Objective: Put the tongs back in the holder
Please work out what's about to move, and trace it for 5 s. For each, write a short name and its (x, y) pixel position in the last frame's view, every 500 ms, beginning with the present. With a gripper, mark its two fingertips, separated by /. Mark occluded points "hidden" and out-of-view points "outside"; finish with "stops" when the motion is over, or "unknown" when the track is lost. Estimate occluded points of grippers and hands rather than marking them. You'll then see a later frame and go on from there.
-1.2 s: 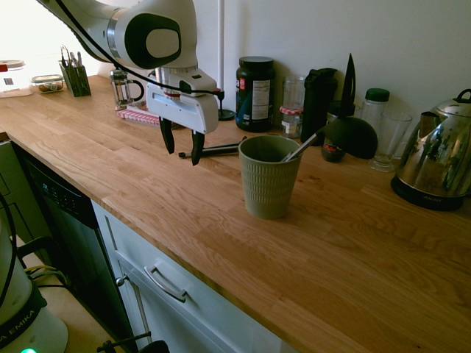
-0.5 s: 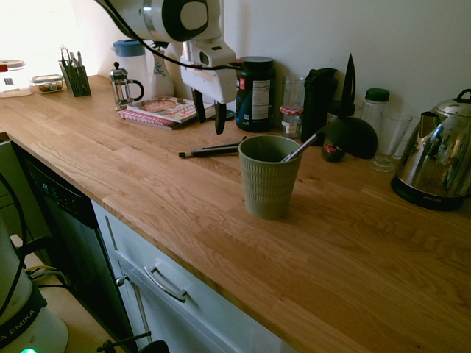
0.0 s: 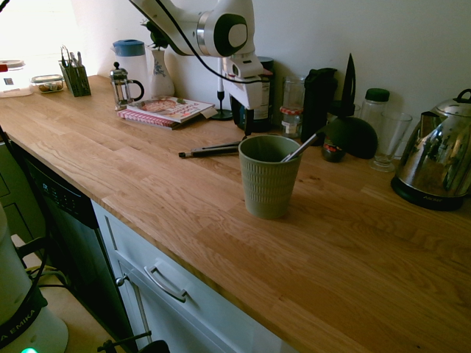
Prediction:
metal tongs with black tips: (232, 149) (232, 149) (232, 149) (232, 149) (232, 149) (228, 115) (223, 69) (229, 39) (259, 44) (289, 48) (303, 88)
gripper: (248, 130)/(238, 120) (249, 138)/(240, 127) (249, 144)/(239, 132) (246, 146)/(239, 138) (244, 147)/(242, 145) (240, 136)/(240, 136) (225, 69)/(225, 69) (235, 23)/(235, 23) outside (298, 39)/(298, 39) (313, 78)/(313, 78)

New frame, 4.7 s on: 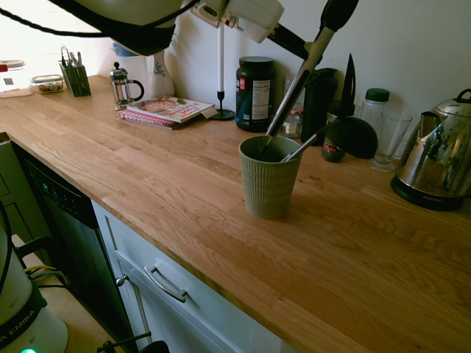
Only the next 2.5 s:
metal tongs with black tips: (306, 68) (300, 104) (294, 121) (294, 127) stops
gripper: (313, 56)/(313, 56) (307, 98)/(307, 98) (299, 115)/(299, 115) (293, 118)/(291, 117) (244, 54)/(239, 54) (204, 113)/(191, 105)

